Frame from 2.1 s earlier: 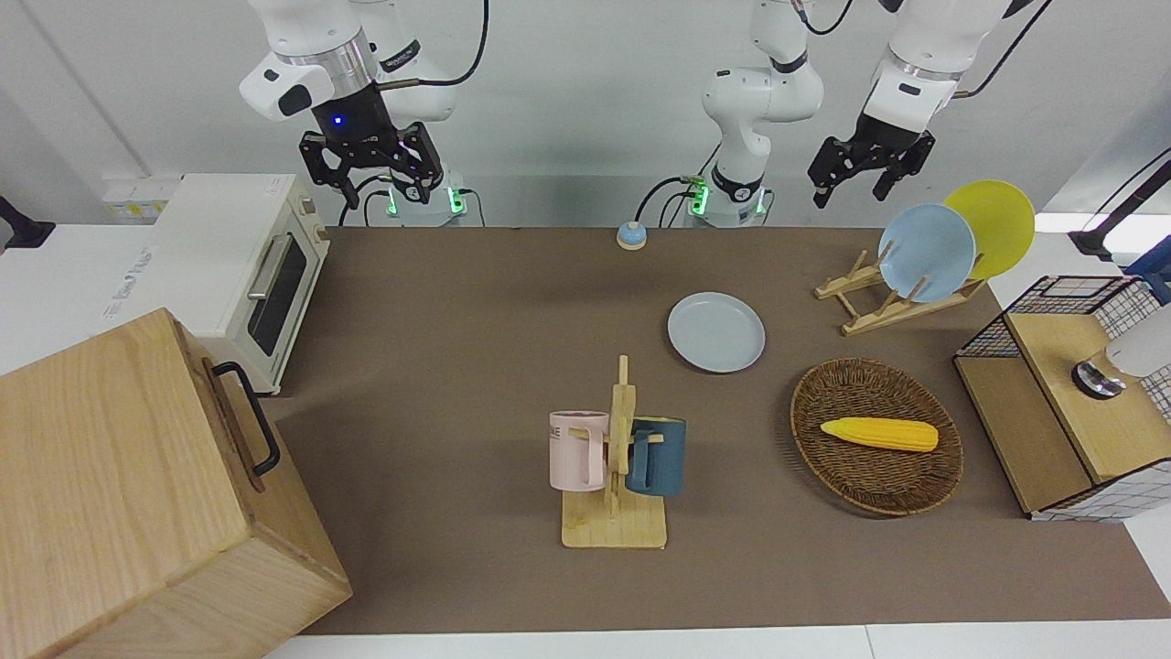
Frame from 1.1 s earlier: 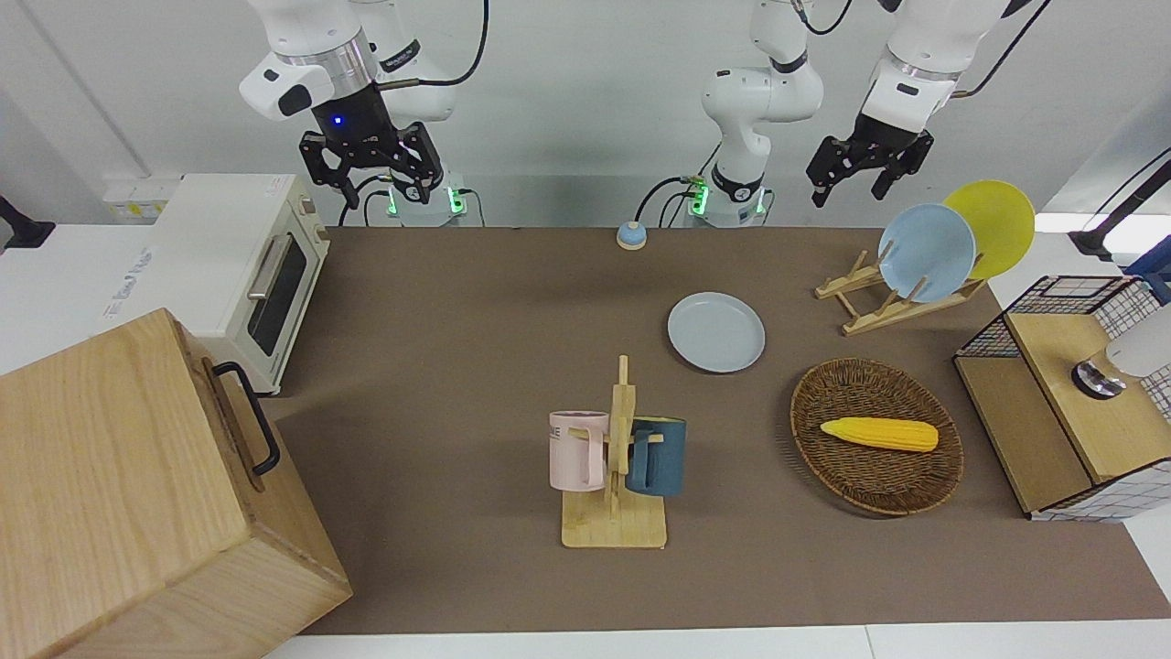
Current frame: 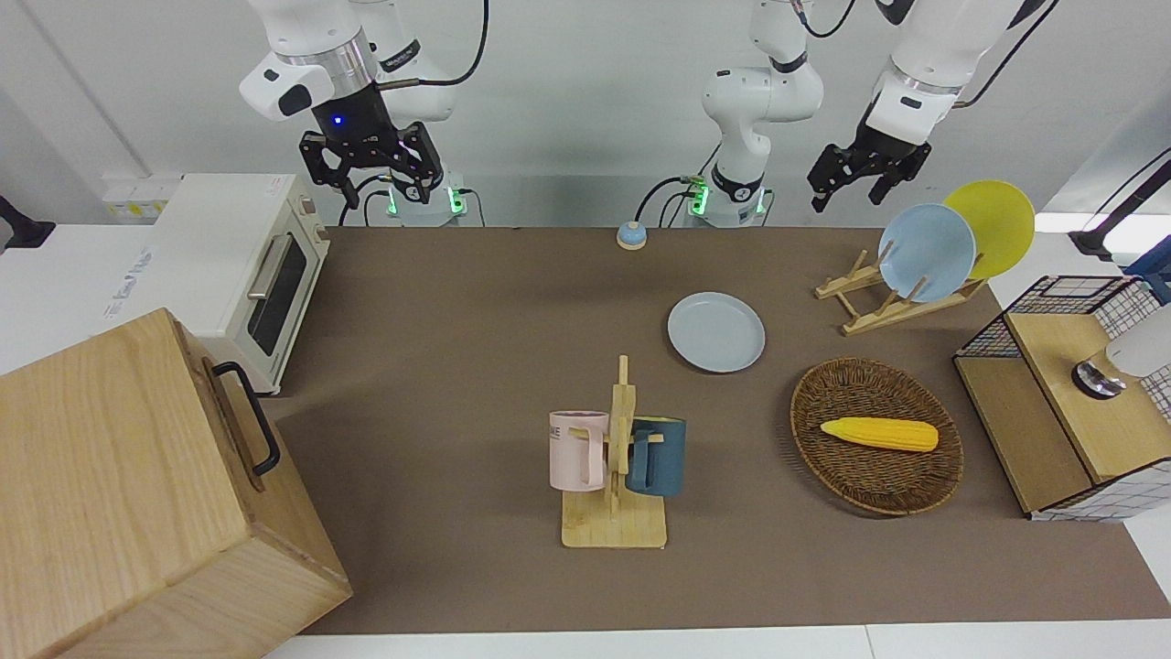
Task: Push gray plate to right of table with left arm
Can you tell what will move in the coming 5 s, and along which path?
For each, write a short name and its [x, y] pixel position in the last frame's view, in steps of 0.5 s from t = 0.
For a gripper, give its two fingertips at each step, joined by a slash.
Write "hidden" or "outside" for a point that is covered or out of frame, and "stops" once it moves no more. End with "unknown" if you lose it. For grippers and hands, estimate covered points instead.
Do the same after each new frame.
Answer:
gray plate: [715, 331] [715, 331] [715, 331] [715, 331] [715, 331] [715, 331] [715, 331] [715, 331] [715, 331] [710, 333] [690, 331]
right gripper: [818, 210]/[875, 203] [819, 214]/[875, 207] [801, 234]/[856, 229] [782, 281]/[830, 274] [768, 305]/[811, 297] [755, 317]/[794, 310] [743, 329]/[778, 322] [745, 329]/[768, 324] [752, 328]/[759, 326] [749, 328]/[754, 326] [728, 326]/[734, 324]

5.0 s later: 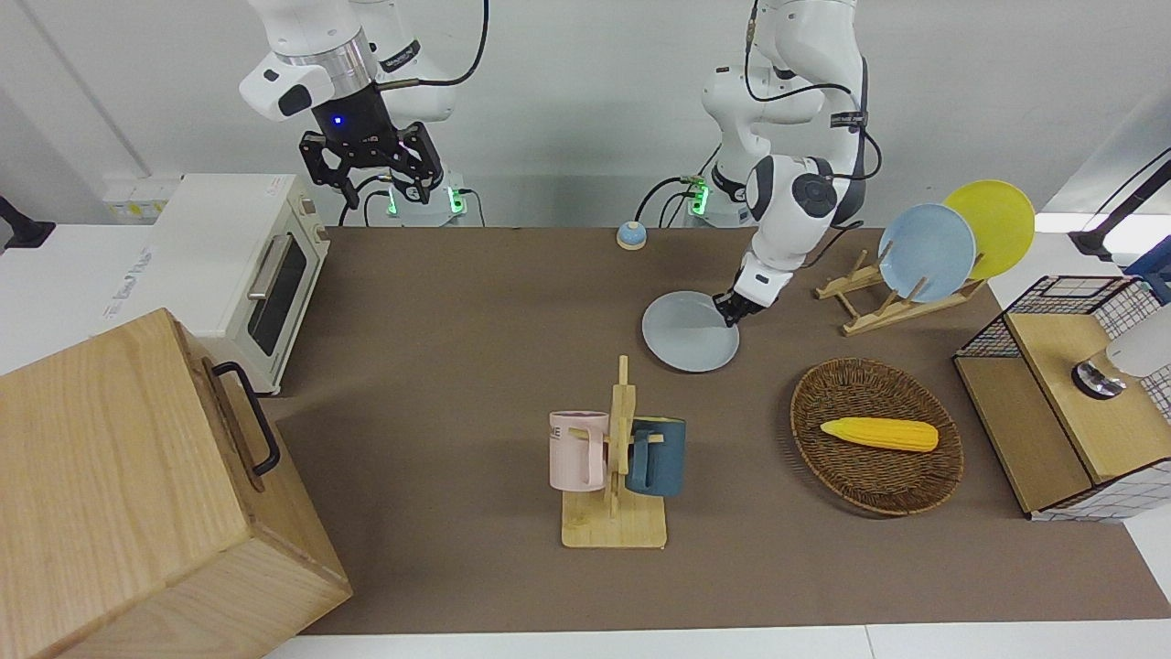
gray plate: [690, 331] [649, 329] [607, 327] [569, 325] [543, 324] [529, 324] [524, 325] stops
right gripper: [728, 326]/[734, 324] [686, 322]/[692, 320] [645, 318]/[650, 316] [605, 314]/[611, 313] [580, 313]/[585, 311] [567, 313]/[576, 310] [564, 311]/[594, 307] [581, 310]/[627, 304] [660, 311]/[709, 304] [697, 310]/[747, 304] [736, 302]/[789, 297]

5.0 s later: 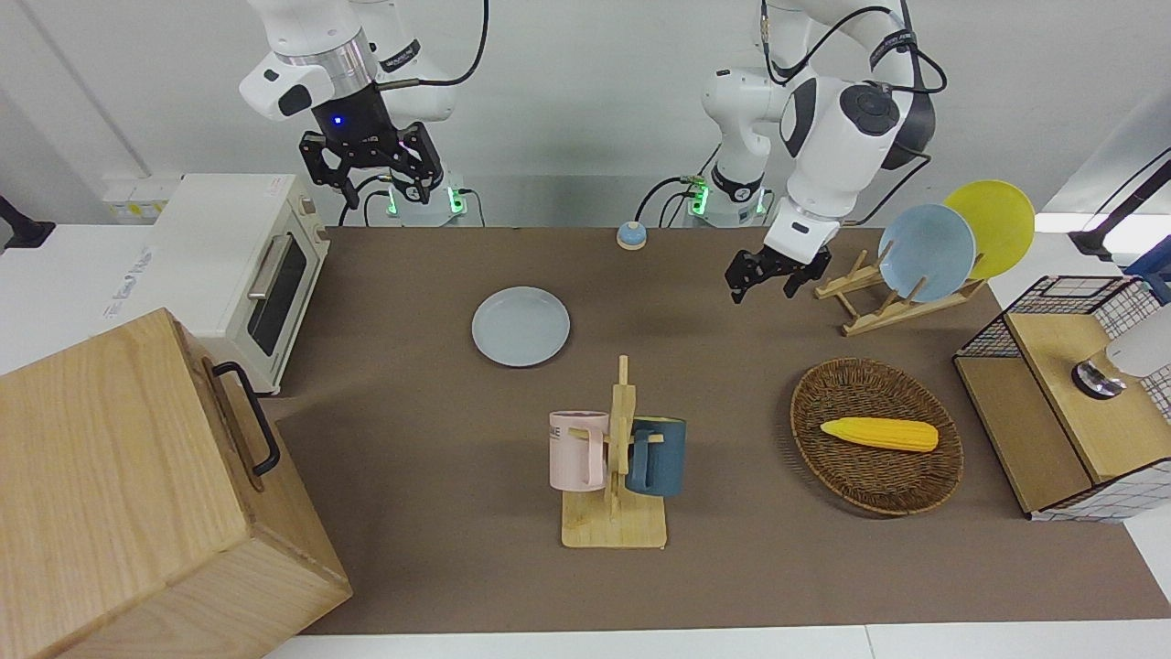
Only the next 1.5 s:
right gripper: [736, 302]/[789, 297] [784, 260]/[839, 254] [799, 230]/[856, 224] [807, 209]/[864, 203]

